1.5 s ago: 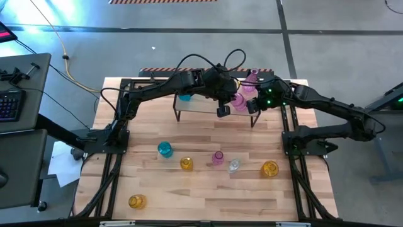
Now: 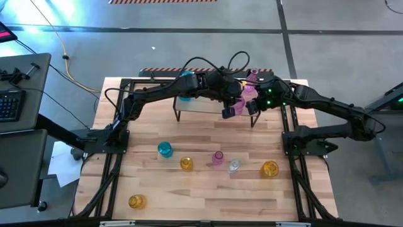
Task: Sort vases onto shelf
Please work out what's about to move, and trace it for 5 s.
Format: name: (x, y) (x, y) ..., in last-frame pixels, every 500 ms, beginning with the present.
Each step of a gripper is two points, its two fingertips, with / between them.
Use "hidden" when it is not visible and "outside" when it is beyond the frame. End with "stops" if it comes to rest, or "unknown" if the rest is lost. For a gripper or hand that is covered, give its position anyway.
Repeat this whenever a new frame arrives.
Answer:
robot's left gripper: (240, 98)/(240, 100) (235, 97)/(235, 99) (224, 104)/(224, 107) (201, 88)/(202, 91) (172, 85)/(173, 88) (142, 92)/(143, 95) (137, 102)/(138, 105) (137, 103)/(138, 106) (137, 104)/(138, 107) (137, 103)/(138, 105) (138, 100)/(139, 102)
robot's right gripper: (246, 106)/(246, 106) (254, 103)/(254, 103) (251, 105)/(251, 105) (257, 95)/(257, 95) (249, 93)/(249, 93) (247, 111)/(247, 111) (238, 124)/(238, 124) (224, 134)/(224, 134) (221, 131)/(221, 131) (222, 126)/(222, 126) (215, 122)/(215, 122)

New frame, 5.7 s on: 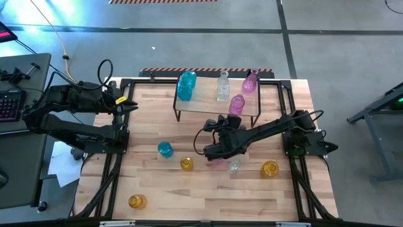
robot's left gripper: (139, 105)/(139, 107) (139, 105)/(139, 107) (139, 105)/(139, 107) (139, 105)/(139, 107) (139, 105)/(139, 107) (139, 105)/(139, 107) (139, 105)/(139, 107) (139, 105)/(139, 108) (139, 107)/(139, 110) (147, 106)/(147, 109) (149, 107)/(149, 109)
robot's right gripper: (220, 115)/(220, 115) (224, 112)/(224, 112) (227, 108)/(227, 108) (231, 105)/(231, 105) (233, 103)/(233, 103) (235, 102)/(235, 102) (233, 103)/(233, 103) (225, 115)/(225, 115) (238, 110)/(238, 110) (256, 113)/(256, 113) (237, 120)/(237, 120)

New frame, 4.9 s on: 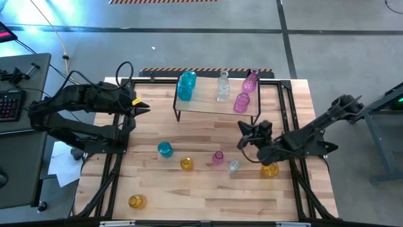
pink ribbed glass vase: (242, 102) (242, 102) (242, 102) (243, 102) (244, 101) (245, 101) (246, 99) stops
robot's left gripper: (150, 107)/(150, 110) (144, 104)/(144, 107) (143, 104)/(144, 106) (143, 104)/(144, 106) (143, 104)/(144, 107) (143, 104)/(144, 107) (143, 105)/(143, 108) (143, 105)/(143, 108) (143, 106)/(143, 109) (143, 107)/(143, 109) (139, 114)/(138, 116)
robot's right gripper: (238, 121)/(238, 121) (232, 116)/(232, 116) (233, 110)/(233, 110) (234, 106)/(234, 106) (236, 103)/(236, 103) (238, 102)/(238, 102) (240, 99)/(240, 99) (240, 98)/(240, 98) (241, 97)/(241, 97) (238, 105)/(238, 105) (225, 118)/(225, 118)

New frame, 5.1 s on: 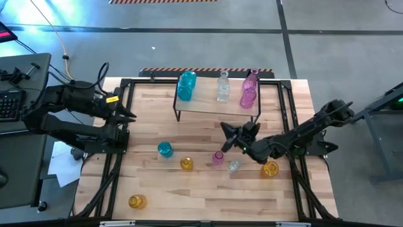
robot's left gripper: (138, 117)/(137, 120) (155, 123)/(154, 125) (203, 127)/(202, 130) (237, 130)/(236, 133) (249, 120)/(249, 122) (247, 111)/(247, 114) (248, 105)/(249, 108) (247, 102)/(248, 104) (247, 99)/(248, 102) (247, 94)/(248, 97) (248, 96)/(249, 98)
robot's right gripper: (221, 123)/(221, 123) (233, 113)/(233, 113) (245, 143)/(245, 143) (255, 155)/(255, 154) (253, 158)/(253, 158) (251, 155)/(251, 155) (251, 154)/(251, 154) (250, 154)/(250, 154) (250, 154)/(250, 154) stops

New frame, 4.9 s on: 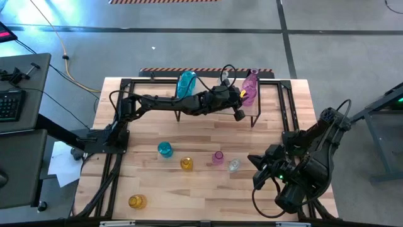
robot's left gripper: (247, 94)/(248, 97) (249, 99)/(250, 101) (248, 98)/(249, 100) (247, 96)/(249, 98) (249, 96)/(250, 98) (246, 103)/(247, 106) (190, 93)/(191, 96) (154, 109)/(154, 111) (140, 114)/(140, 116) stops
robot's right gripper: (248, 157)/(248, 157) (248, 157)/(248, 157) (248, 157)/(248, 157) (247, 158)/(247, 158) (246, 160)/(246, 160) (246, 160)/(246, 160) (241, 155)/(241, 155) (206, 152)/(206, 152) (189, 165)/(189, 165) (208, 164)/(208, 163) (207, 152)/(212, 148)

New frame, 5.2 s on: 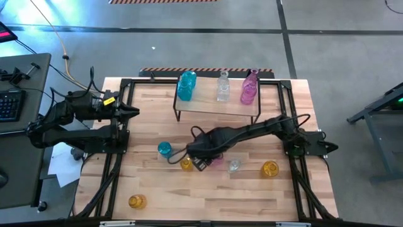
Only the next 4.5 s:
robot's right gripper: (208, 158)/(212, 154) (212, 161)/(217, 158) (213, 160)/(217, 156) (212, 159)/(217, 155) (212, 162)/(216, 158) (214, 162)/(218, 158) (214, 161)/(218, 156) (219, 160)/(223, 156) stops

